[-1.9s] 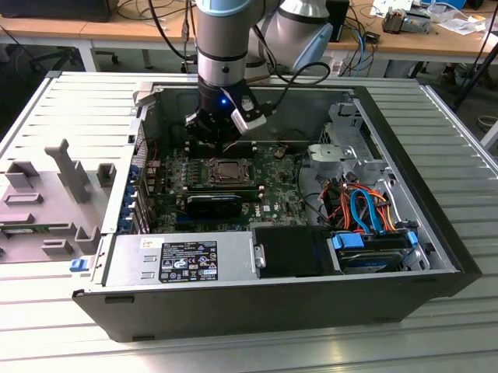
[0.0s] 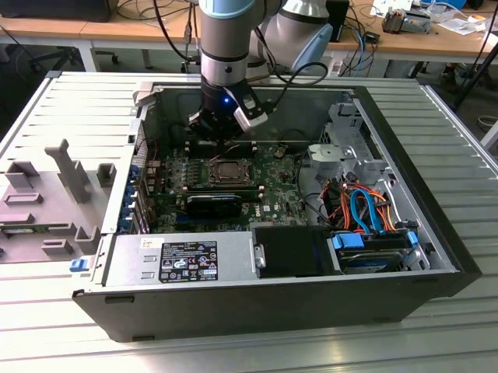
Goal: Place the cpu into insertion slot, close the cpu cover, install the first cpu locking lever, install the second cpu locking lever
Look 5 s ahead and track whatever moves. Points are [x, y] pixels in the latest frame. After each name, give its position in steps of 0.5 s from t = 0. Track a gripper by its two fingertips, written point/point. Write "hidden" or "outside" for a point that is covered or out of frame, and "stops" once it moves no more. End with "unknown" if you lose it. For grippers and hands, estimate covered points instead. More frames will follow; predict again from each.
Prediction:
gripper: [220, 153]/[220, 153] [222, 154]/[222, 154] [224, 156]/[224, 156] [225, 157]/[225, 157] [227, 158]/[226, 158] [229, 158]/[229, 158] [232, 158]/[232, 158] [234, 158]/[234, 158] stops

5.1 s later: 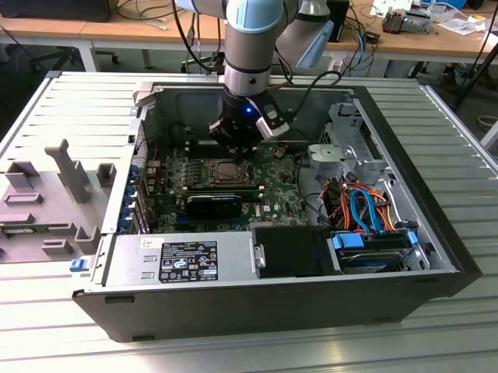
gripper: [237, 160]/[237, 160] [239, 160]/[239, 160] [239, 161]/[239, 161] [240, 162]/[240, 162] [240, 162]/[240, 162] [240, 161]/[240, 161] [240, 159]/[240, 159] [241, 157]/[240, 157] [238, 156]/[238, 156] [232, 156]/[232, 156] [226, 156]/[225, 156]

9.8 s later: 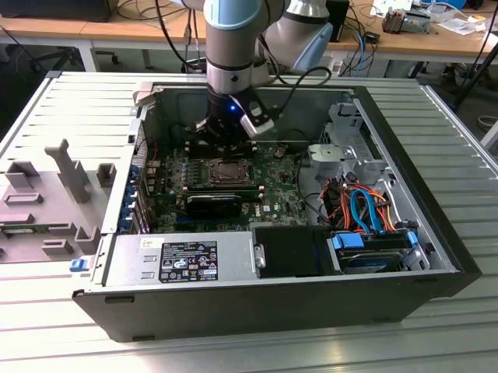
gripper: [227, 158]/[227, 158] [229, 159]/[229, 159] [231, 160]/[231, 160] [234, 160]/[234, 160] [237, 161]/[237, 161] [238, 162]/[238, 162] [237, 159]/[237, 159] [231, 158]/[230, 158] [227, 159]/[226, 159] [227, 160]/[227, 160] [227, 164]/[227, 164]

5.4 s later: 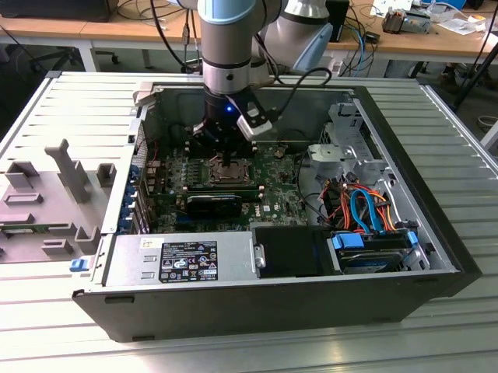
gripper: [227, 165]/[227, 165] [227, 165]/[226, 165] [223, 162]/[223, 163] [222, 159]/[222, 159] [217, 157]/[217, 157] [215, 153]/[215, 153] [215, 150]/[215, 150] [215, 151]/[215, 151] stops

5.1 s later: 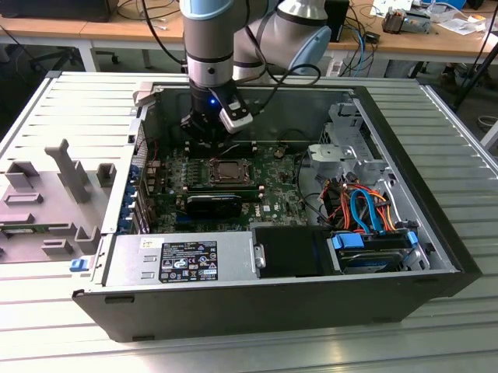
gripper: [215, 155]/[215, 155] [217, 156]/[216, 156] [218, 157]/[218, 157] [220, 157]/[220, 157] [223, 157]/[222, 157] [225, 158]/[225, 158] [226, 158]/[226, 158] [228, 159]/[228, 159] [231, 159]/[230, 159] [233, 159]/[233, 159] [237, 160]/[236, 160]

